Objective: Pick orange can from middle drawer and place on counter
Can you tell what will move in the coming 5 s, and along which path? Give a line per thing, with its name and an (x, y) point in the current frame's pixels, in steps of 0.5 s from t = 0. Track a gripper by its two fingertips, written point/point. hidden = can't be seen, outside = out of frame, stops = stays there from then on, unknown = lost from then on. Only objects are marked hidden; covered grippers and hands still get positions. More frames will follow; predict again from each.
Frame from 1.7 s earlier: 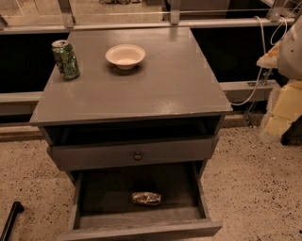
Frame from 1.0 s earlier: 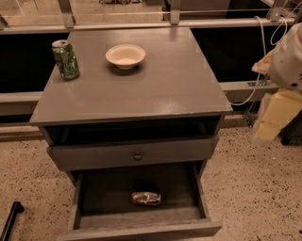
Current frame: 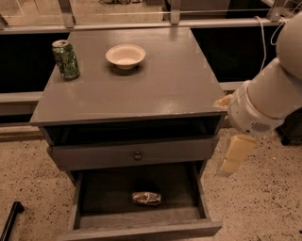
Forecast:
robot gripper: (214, 104)/(221, 174) (195, 129)/(196, 199) (183, 144)/(182, 211) (175, 153)/(171, 217) (167, 162)/(161, 223) (167, 160)/(160, 212) (162, 165)/(160, 217) (157, 178)/(159, 218) (154, 180)/(153, 218) (151, 180)/(147, 216) (150, 180)/(144, 212)

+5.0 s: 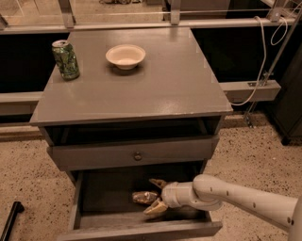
crumpled orange can: (146, 198) (146, 197) (146, 196) (148, 195) (156, 192) (171, 172) (185, 152) (196, 130) (200, 104) (186, 96) (173, 88)
robot gripper: (150, 180)/(144, 212) (150, 182)/(145, 209) (150, 185)/(145, 206) (151, 185)/(148, 204) (156, 182)/(155, 203) (170, 161)/(171, 183) (185, 140)/(186, 164) (196, 117)/(198, 143) (200, 91)/(201, 117) (187, 83)/(189, 108) (174, 75)/(177, 100)

